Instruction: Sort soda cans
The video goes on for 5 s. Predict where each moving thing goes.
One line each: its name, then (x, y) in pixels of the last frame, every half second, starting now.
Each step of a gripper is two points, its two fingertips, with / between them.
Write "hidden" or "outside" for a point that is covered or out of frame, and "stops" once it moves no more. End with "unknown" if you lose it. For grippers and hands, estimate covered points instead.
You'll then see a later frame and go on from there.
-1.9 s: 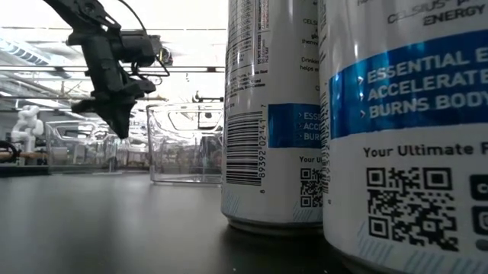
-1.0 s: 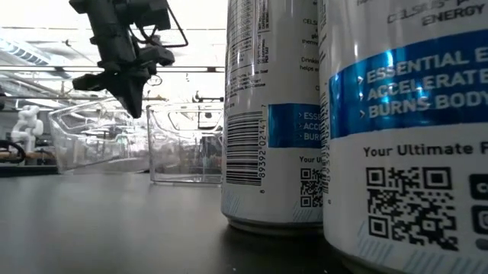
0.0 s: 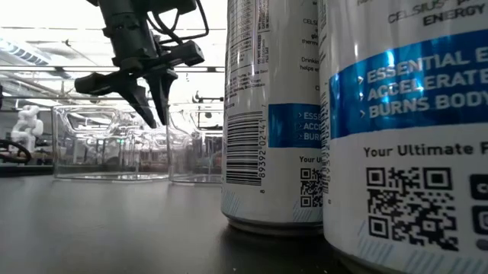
robot's left gripper: (155, 128)/(165, 125) (152, 130)/(164, 126) (157, 107)/(169, 102) (164, 88)/(173, 82) (199, 28)/(202, 22) outside (151, 24)/(148, 14) (151, 31)/(148, 21) stops
robot's right gripper: (352, 56)/(350, 65) (352, 56)/(350, 65) (352, 56)/(350, 65) (352, 56)/(350, 65) (348, 47)/(346, 57) (338, 11)/(337, 22) (343, 24)/(346, 29) (369, 66)/(375, 69) (394, 65)/(398, 66) (400, 60)/(404, 61) (420, 66)/(424, 67)

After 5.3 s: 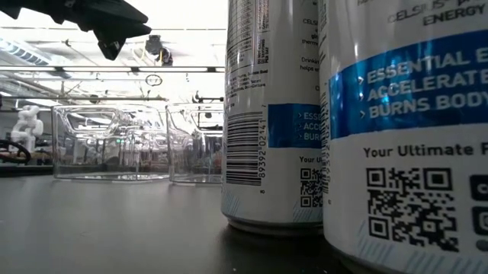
robot's right gripper: (404, 84)/(409, 85) (356, 99)/(370, 102) (341, 132)/(354, 133) (348, 158)/(357, 158) (355, 154)/(355, 154) (380, 149)/(380, 149) (396, 151)/(396, 151) (393, 150)/(397, 151) (388, 139)/(401, 142) (372, 73)/(382, 80) (401, 37)/(409, 47)

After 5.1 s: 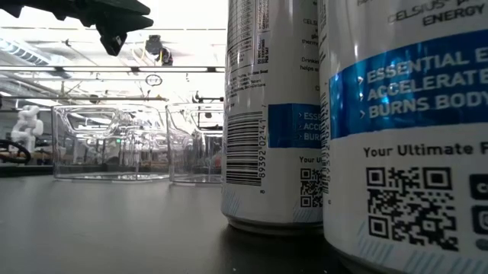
robot's right gripper: (411, 33)/(419, 44) outside outside outside outside outside outside outside outside outside outside

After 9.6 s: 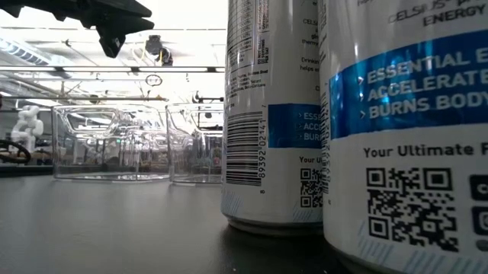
robot's right gripper: outside (390, 11)/(404, 30) (336, 68)/(353, 76) (327, 100)/(345, 102) (307, 125)/(326, 126) (304, 131)/(325, 130) stops

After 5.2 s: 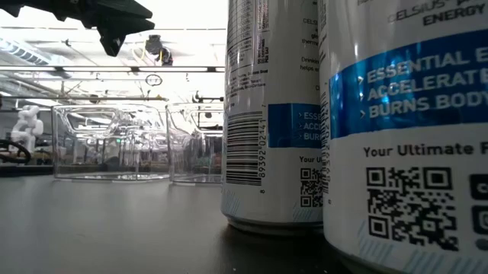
robot's right gripper: (302, 131)/(324, 129) (303, 131)/(325, 129) (301, 108)/(324, 111) (309, 59)/(334, 69) (339, 32)/(366, 46) outside/(452, 15) outside outside outside outside outside

